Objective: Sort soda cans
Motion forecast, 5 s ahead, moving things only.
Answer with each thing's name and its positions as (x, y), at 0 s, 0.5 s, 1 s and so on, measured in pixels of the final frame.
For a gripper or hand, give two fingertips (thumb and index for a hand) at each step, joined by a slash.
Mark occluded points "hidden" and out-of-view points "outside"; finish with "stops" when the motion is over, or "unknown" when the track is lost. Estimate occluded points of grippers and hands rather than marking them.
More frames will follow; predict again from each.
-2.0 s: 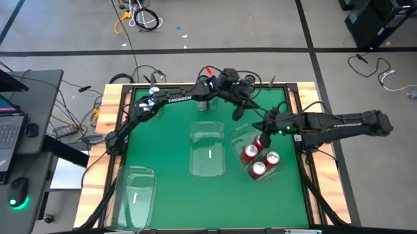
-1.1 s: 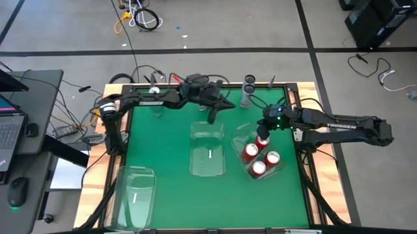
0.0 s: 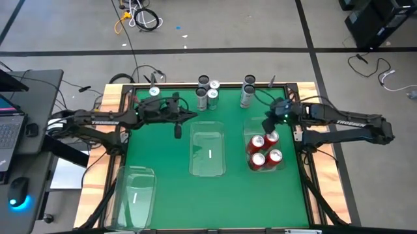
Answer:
silver can with black top: (247, 96) (247, 96) (247, 96) (247, 96) (247, 97) (245, 97) (235, 107) (222, 145) (217, 159) stops
robot's right gripper: (265, 114)/(265, 114) (242, 99)/(248, 94) (240, 92)/(254, 87) (239, 94)/(251, 88) (242, 94)/(255, 89) (240, 95)/(249, 91) (232, 103)/(239, 96) (221, 147)/(224, 137) (212, 159)/(215, 150) (213, 160)/(216, 150) (212, 164)/(217, 149)

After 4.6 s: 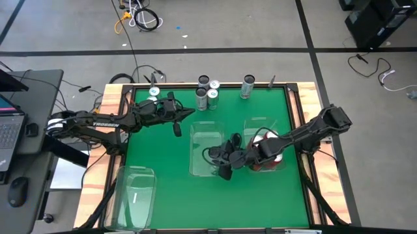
silver can with black top: (248, 86) (248, 86) (248, 86) (248, 86) (248, 86) (245, 87) (236, 98) (221, 126) (216, 136) stops
robot's right gripper: (213, 162)/(217, 150) (212, 162)/(216, 147) (241, 112)/(250, 99) (246, 89)/(258, 80) (242, 84)/(254, 77) (242, 82)/(249, 78) (233, 95)/(239, 88) (216, 128)/(221, 118) (212, 135)/(217, 126) (211, 138)/(216, 129) (211, 139)/(216, 129)

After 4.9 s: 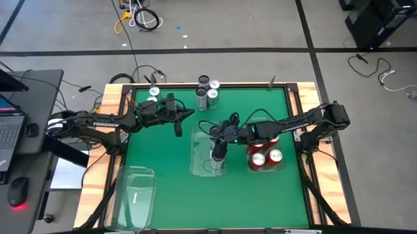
robot's left gripper: (195, 110)/(195, 111) (195, 110)/(195, 111) (195, 110)/(195, 111) (195, 110)/(195, 111) (196, 110)/(196, 110) (195, 103)/(195, 103) (197, 96)/(200, 102) (199, 92)/(205, 101) (198, 89)/(205, 98) stops
robot's right gripper: (211, 139)/(216, 129) (216, 135)/(219, 125) (215, 140)/(216, 130) (217, 143)/(219, 131) (216, 143)/(218, 131) (222, 136)/(224, 121) (225, 133)/(227, 118) stops

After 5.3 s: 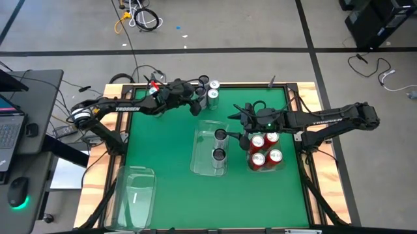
silver can with black top: (201, 99) (201, 99) (202, 99) (202, 99) (201, 101) (197, 104) (198, 137) (203, 158) stops
robot's left gripper: (197, 87)/(204, 96) (196, 88)/(203, 96) (198, 89)/(205, 98) (200, 88)/(206, 96) (199, 87)/(205, 94) (193, 92)/(198, 100) (196, 129)/(196, 140) (204, 145)/(202, 157) (207, 150)/(205, 161) stops

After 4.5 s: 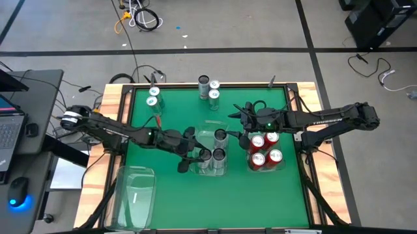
hand on the left: outside outside outside outside outside outside outside (179, 232)/(173, 226) (181, 230)/(175, 223) (183, 228)/(177, 220) (182, 226)/(177, 218)
robot's left gripper: (206, 149)/(204, 161) (205, 149)/(204, 162) (207, 148)/(205, 161) (205, 136)/(204, 151) (198, 112)/(198, 117) (195, 89)/(195, 90) (197, 84)/(202, 92) (198, 80)/(205, 89) (201, 80)/(208, 89) (202, 76)/(209, 85) (202, 74)/(209, 82)

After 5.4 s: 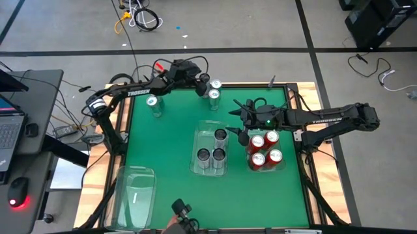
silver can with black top: (205, 86) (205, 86) (205, 86) (205, 87) (205, 87) (204, 87) (204, 87) (204, 89) (205, 92) (205, 112) (204, 131)
hand on the left: (182, 224)/(176, 216) (182, 223)/(176, 215) (183, 223)/(177, 214) (181, 222)/(175, 214) (176, 222)/(169, 214) (167, 219)/(160, 212) (166, 217)/(159, 210) (158, 221)/(151, 214) (148, 226)/(141, 219) stops
robot's left gripper: (201, 70)/(209, 79) (201, 73)/(209, 80) (201, 73)/(208, 81) (202, 75)/(207, 81) (198, 72)/(203, 79) (192, 62)/(198, 70) (191, 61)/(197, 69) (189, 57)/(195, 65) (180, 46)/(187, 54) stops
robot's right gripper: (226, 128)/(229, 114) (226, 128)/(229, 114) (225, 119)/(230, 106) (220, 100)/(226, 89) (213, 92)/(219, 82) (202, 84)/(209, 75) (201, 87)/(207, 78) (201, 85)/(205, 79) (202, 84)/(206, 77) (203, 121)/(206, 112) (203, 131)/(207, 122)

